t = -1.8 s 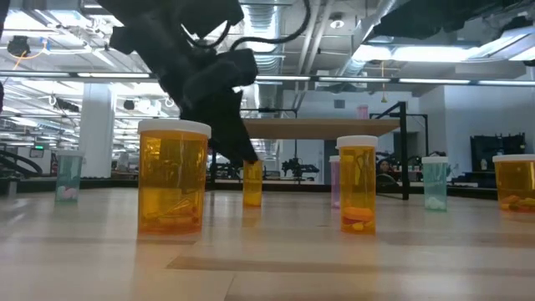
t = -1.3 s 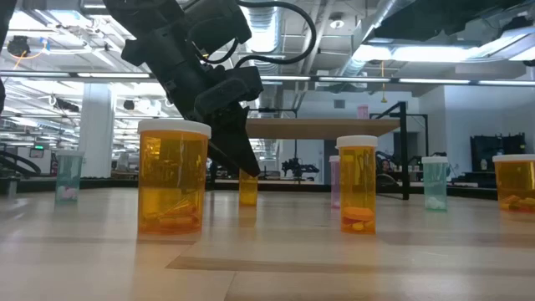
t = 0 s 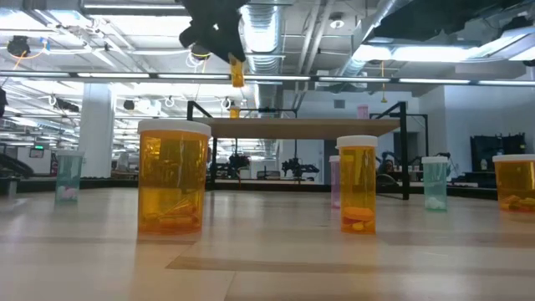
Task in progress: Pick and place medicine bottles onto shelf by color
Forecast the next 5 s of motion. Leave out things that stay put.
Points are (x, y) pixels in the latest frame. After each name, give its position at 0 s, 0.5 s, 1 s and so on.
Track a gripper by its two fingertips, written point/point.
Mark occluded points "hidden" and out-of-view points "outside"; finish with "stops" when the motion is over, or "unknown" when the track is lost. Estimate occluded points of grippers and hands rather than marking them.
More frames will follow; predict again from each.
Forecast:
small orange pill bottle: (237, 71) (236, 85) (235, 99) (234, 108) stops
robot's left gripper: (235, 65)/(242, 63) (229, 97)/(236, 95) (230, 104)/(236, 104) (231, 109)/(238, 109) (227, 99)/(239, 98) (228, 38)/(239, 31) outside (207, 11)/outside (216, 25)/(223, 6) stops

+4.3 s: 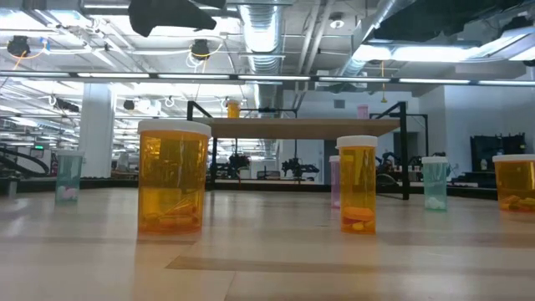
robot's right gripper: (382, 27)/(376, 36) (382, 27)/(376, 36) (382, 27)/(376, 36) (382, 27)/(376, 36) (381, 24)/(376, 38) (390, 44)/(378, 61) (355, 111)/(352, 120) (339, 151)/(341, 157) (340, 149)/(341, 155) (387, 138)/(384, 143) (433, 141)/(421, 146)

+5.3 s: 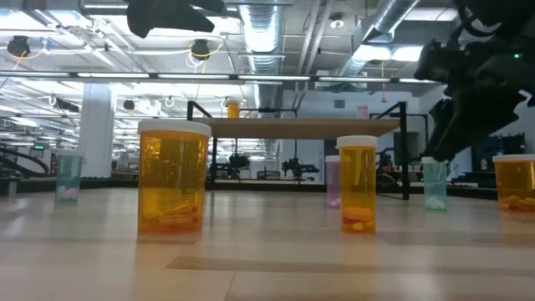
green pill bottle: (435, 184) (434, 184) (433, 184) (417, 163) (386, 109) (372, 90) (372, 105) (371, 109) stops
robot's right gripper: (433, 157)/(423, 160) (435, 178)/(428, 177) (434, 176)/(429, 176) (425, 163)/(420, 163) (384, 105)/(382, 107) (371, 68)/(374, 71) (369, 100)/(373, 102) (368, 107)/(372, 109) stops

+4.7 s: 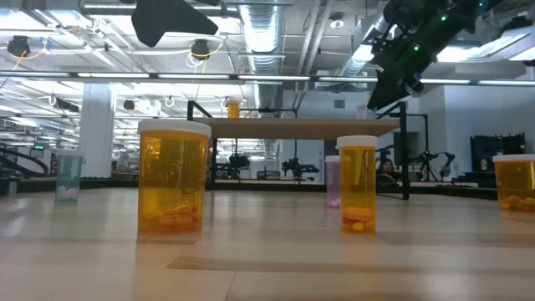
robot's right gripper: (368, 108)/(373, 110) (368, 108)/(373, 110) (365, 106)/(370, 107) (368, 108)/(373, 110) (367, 107)/(372, 109) (364, 105)/(370, 107) (365, 106)/(371, 108) (359, 97)/(366, 100) (370, 64)/(376, 69) (375, 54)/(379, 62) (408, 31)/(407, 40)

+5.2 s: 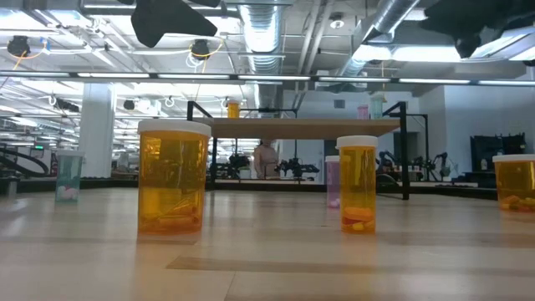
purple pill bottle: (335, 182) (335, 182) (335, 182) (335, 182) (335, 182) (335, 182) (335, 182) (332, 170) (314, 108) (290, 98) (264, 101)
robot's left gripper: (215, 31)/(217, 6) (215, 31)/(217, 6) (283, 36)/(292, 7) (318, 97)/(332, 78) (325, 152)/(338, 142) (324, 163)/(342, 154) (338, 185)/(358, 182) (342, 181)/(351, 180) (328, 116)/(334, 113) (258, 72)/(264, 70) (236, 94)/(243, 94)
robot's right gripper: (424, 16)/(420, 28) (437, 5)/(430, 18) (439, 7)/(432, 21) (439, 8)/(432, 22) (439, 8)/(432, 22) (439, 8)/(432, 21) (440, 12)/(433, 25) stops

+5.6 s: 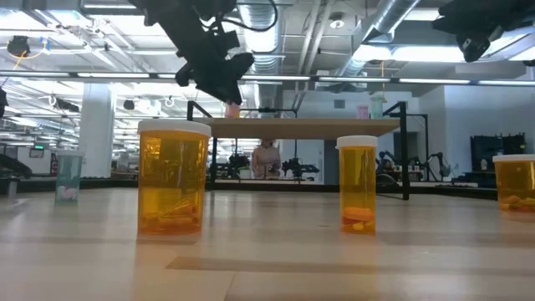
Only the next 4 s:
robot's left gripper: (232, 104)/(239, 104) (236, 99)/(243, 98) (238, 93)/(244, 92) (227, 97)/(233, 95) (225, 102)/(233, 100) (227, 102)/(235, 99) (229, 85)/(241, 80) (206, 18)/(215, 5) (190, 11)/outside
robot's right gripper: (440, 14)/(433, 27) (441, 16)/(433, 29) (441, 18)/(434, 31) (438, 21)/(432, 33) (436, 23)/(430, 35) stops

